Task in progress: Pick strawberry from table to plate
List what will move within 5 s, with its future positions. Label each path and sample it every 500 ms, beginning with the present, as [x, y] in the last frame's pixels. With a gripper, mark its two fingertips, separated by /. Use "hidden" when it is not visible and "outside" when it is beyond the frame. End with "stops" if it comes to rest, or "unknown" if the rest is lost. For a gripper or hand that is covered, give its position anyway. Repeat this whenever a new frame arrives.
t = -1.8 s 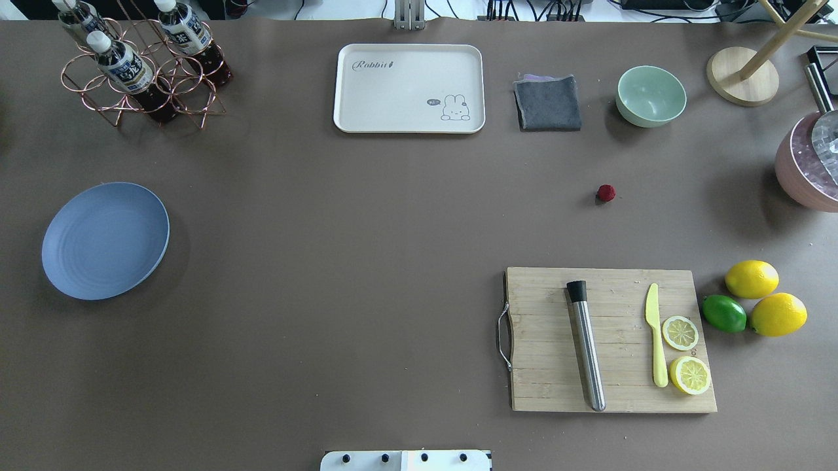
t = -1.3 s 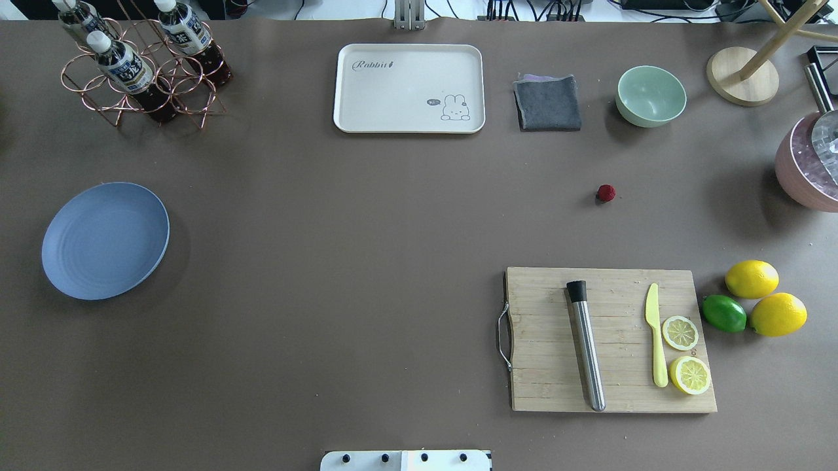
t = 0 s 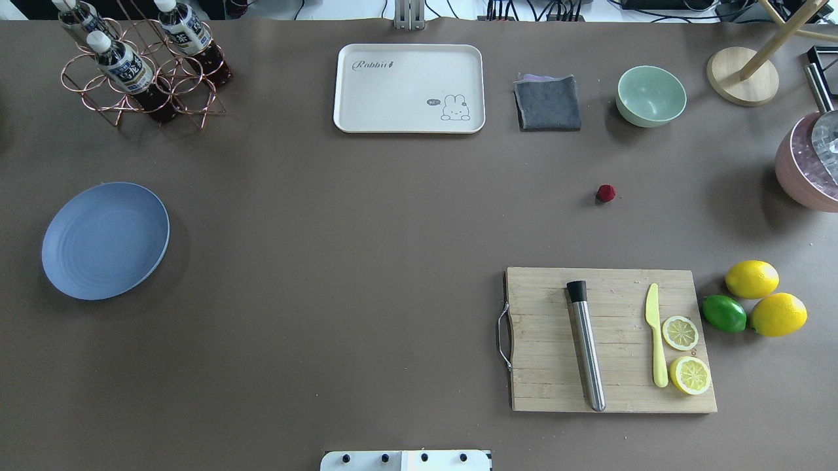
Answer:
blue plate: [106, 241] [106, 241] [106, 241] [106, 241] [106, 241] [106, 241] [106, 241] [112, 238] [135, 226] [158, 215] [207, 212]
robot's left gripper: outside outside outside outside outside/[23, 193] [30, 213]/[67, 216] [39, 220]/[73, 223] [52, 224]/[67, 225] [63, 223]/[64, 223] [82, 217]/[83, 217] [157, 213]/[159, 213]
robot's right gripper: outside outside outside outside outside outside outside outside outside outside [763, 161]/[808, 149]

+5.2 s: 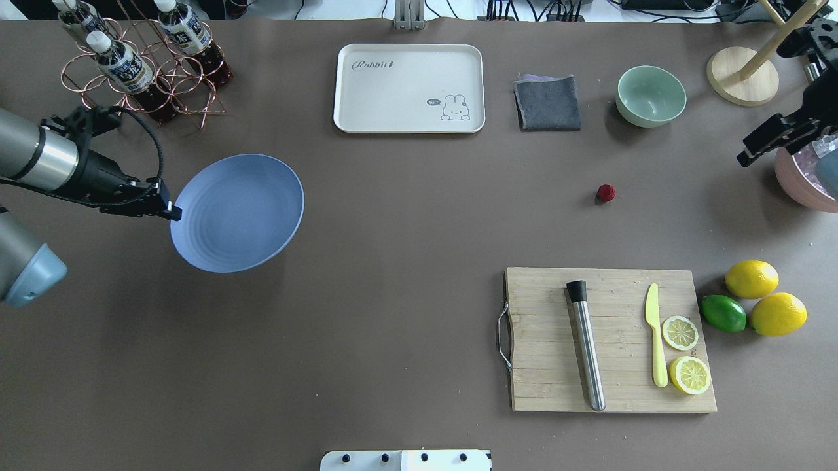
blue plate: [237, 213] [323, 227] [360, 242] [374, 257] [386, 273] [389, 279] [389, 284] stops
red strawberry: [606, 194] [606, 194] [606, 194] [606, 194] [606, 194] [606, 194] [595, 184] [548, 189] [467, 233] [406, 283] [386, 290]
robot's left gripper: [191, 218]/[193, 218] [260, 230]/[262, 229] [298, 248]/[300, 247] [315, 264]/[317, 264] [321, 277]/[322, 276] [323, 281]/[325, 280] [318, 282]/[330, 279] [268, 258]/[310, 251] [169, 224]/[209, 222] [100, 218]/[139, 219] [91, 218]/[130, 220]
robot's right gripper: [725, 164]/[770, 153] [642, 171]/[683, 161] [600, 180]/[639, 170] [593, 191]/[627, 180] [594, 196]/[621, 188] [598, 197]/[614, 192] [589, 185]/[603, 181] [543, 188]/[559, 186] [451, 239]/[468, 238] [396, 288]/[413, 288] [380, 290]/[405, 290]

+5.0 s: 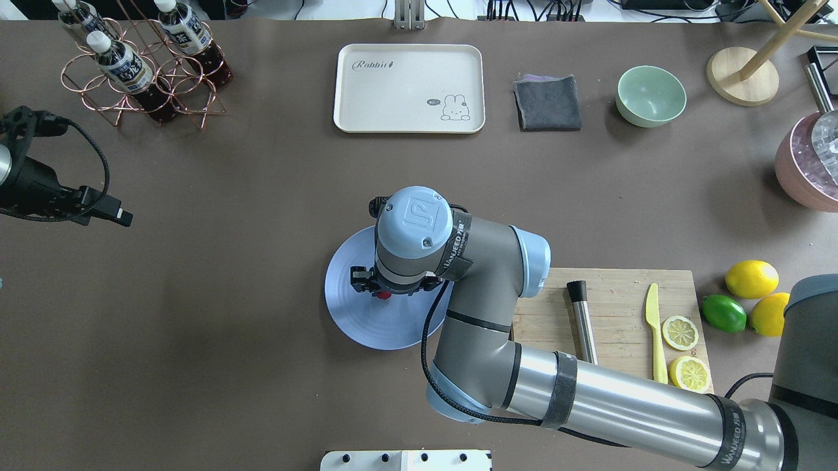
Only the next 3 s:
robot's left gripper: [90, 219]/[129, 220] [74, 216]/[113, 216] [21, 197]/[61, 200] outside outside outside outside
robot's right gripper: [378, 290]/[408, 289] [391, 263]/[442, 263] [529, 206]/[580, 202] [676, 178]/[724, 165] [796, 179]/outside outside outside

